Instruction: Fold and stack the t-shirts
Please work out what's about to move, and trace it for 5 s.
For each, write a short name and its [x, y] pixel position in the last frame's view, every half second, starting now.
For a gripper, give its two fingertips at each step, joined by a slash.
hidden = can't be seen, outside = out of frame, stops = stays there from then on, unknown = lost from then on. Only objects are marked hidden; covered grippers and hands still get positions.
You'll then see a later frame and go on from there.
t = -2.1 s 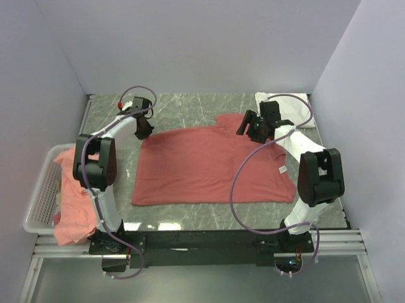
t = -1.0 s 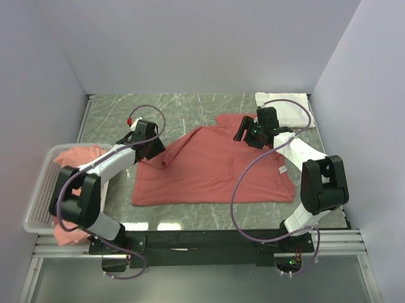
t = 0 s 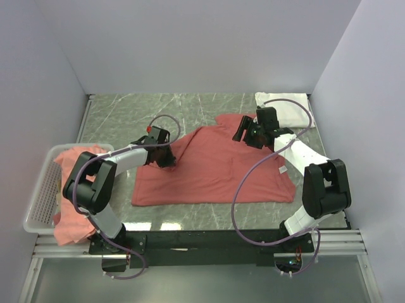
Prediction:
robot's left gripper: [176, 163]/[176, 163] [176, 158]/[182, 156] [165, 163]/[171, 159] [171, 164]/[176, 161] [168, 166]/[172, 163] [170, 166]/[175, 163] [174, 165]/[174, 165] [174, 164]/[174, 164] [174, 160]/[174, 160] [168, 161]/[174, 159] [173, 165]/[177, 164]
robot's right gripper: [233, 138]/[246, 143] [232, 140]/[246, 144] [232, 140]/[246, 145] [232, 140]/[246, 144] [232, 140]/[246, 145] [232, 141]/[246, 145] [232, 140]/[246, 145] [233, 130]/[247, 135] [239, 117]/[253, 121] [242, 119]/[256, 123] [243, 119]/[256, 123]

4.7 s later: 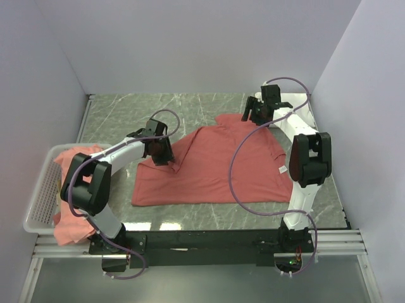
robot's left gripper: [169, 163]/[175, 161] [175, 166]/[177, 165] [175, 165]/[175, 165] [175, 157]/[175, 157] [173, 155]/[173, 155] [172, 152]/[172, 152] [169, 150]/[169, 150] [169, 149]/[169, 149] [168, 147]/[168, 147] [166, 144]/[166, 144] [158, 136]/[158, 136]
robot's right gripper: [242, 119]/[256, 123] [244, 119]/[258, 123] [248, 116]/[261, 120] [248, 111]/[257, 114] [249, 111]/[258, 115] [252, 119]/[261, 122] [257, 106]/[266, 109] [261, 118]/[269, 120] [260, 123]/[268, 125] [262, 125]/[265, 125] [266, 128]/[266, 128]

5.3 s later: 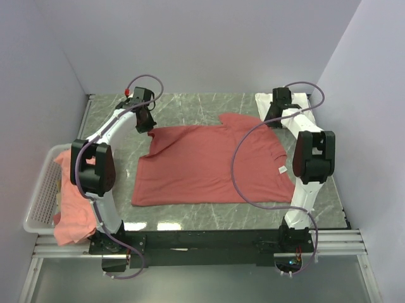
robot's left gripper: [149, 130]/[149, 130] [145, 130]/[145, 130] [141, 121]/[142, 121] [142, 122]/[142, 122] [142, 119]/[142, 119] [143, 129]/[147, 126] [143, 130]/[147, 126] [144, 128]/[148, 125] [145, 128]/[147, 127] [146, 127]/[146, 127] [144, 121]/[144, 121]

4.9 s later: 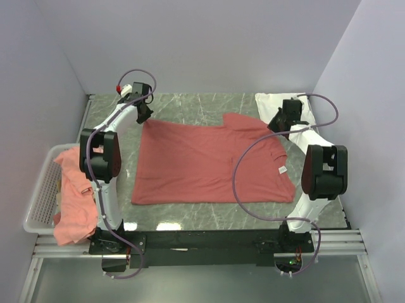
red t-shirt: [213, 161] [213, 165] [213, 168] [213, 171] stops
robot's left gripper: [144, 118]/[144, 118] [142, 132]/[142, 132] [138, 142]/[138, 142] [137, 146]/[137, 146] [136, 150]/[136, 150] [135, 154]/[135, 154] [130, 158]/[137, 149] [147, 154]/[153, 148] [166, 149]/[172, 144] [171, 149]/[176, 145] [170, 149]/[177, 144]
robot's right gripper: [271, 126]/[271, 126] [277, 132]/[277, 132] [278, 140]/[278, 140] [279, 147]/[279, 147] [279, 151]/[279, 151] [279, 156]/[279, 156] [273, 155]/[281, 163] [250, 133]/[260, 138] [263, 139]/[274, 144] [259, 141]/[266, 145] [263, 145]/[263, 145]

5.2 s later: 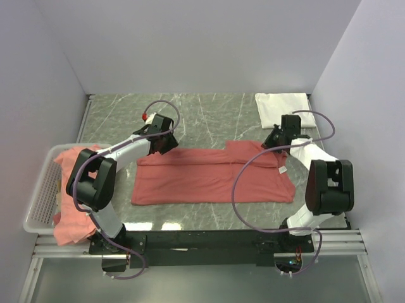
robot's left gripper: [170, 149]/[176, 144] [168, 149]/[174, 145] [166, 151]/[172, 146] [164, 157]/[170, 152] [164, 161]/[169, 157] [163, 165]/[169, 161] [163, 164]/[169, 160] stops
robot's right gripper: [263, 145]/[263, 145] [264, 158]/[264, 158] [264, 171]/[264, 171] [264, 172]/[267, 175] [260, 157]/[267, 162] [244, 148]/[252, 151] [237, 148]/[247, 150] [238, 151]/[242, 152] [240, 151]/[240, 151] [239, 161]/[239, 161] [228, 179]/[234, 180]

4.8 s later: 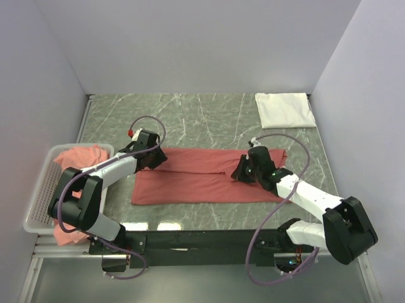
robot's left gripper: [161, 162]/[166, 158] [174, 163]/[182, 159] [216, 169]/[225, 171] [226, 175]/[236, 180] [232, 175]/[237, 178] [234, 176]/[235, 176] [232, 177]/[232, 177] [231, 166]/[231, 166] [229, 170]/[229, 170] [227, 168]/[231, 169] [227, 157]/[231, 158]
robot's right gripper: [231, 176]/[233, 176] [240, 161]/[250, 165] [267, 163]/[276, 170] [267, 169]/[275, 177] [266, 174]/[272, 180] [266, 178]/[270, 183] [268, 179]/[268, 179] [274, 172]/[274, 172] [271, 183]/[271, 183] [270, 182]/[275, 187] [260, 162]/[270, 171]

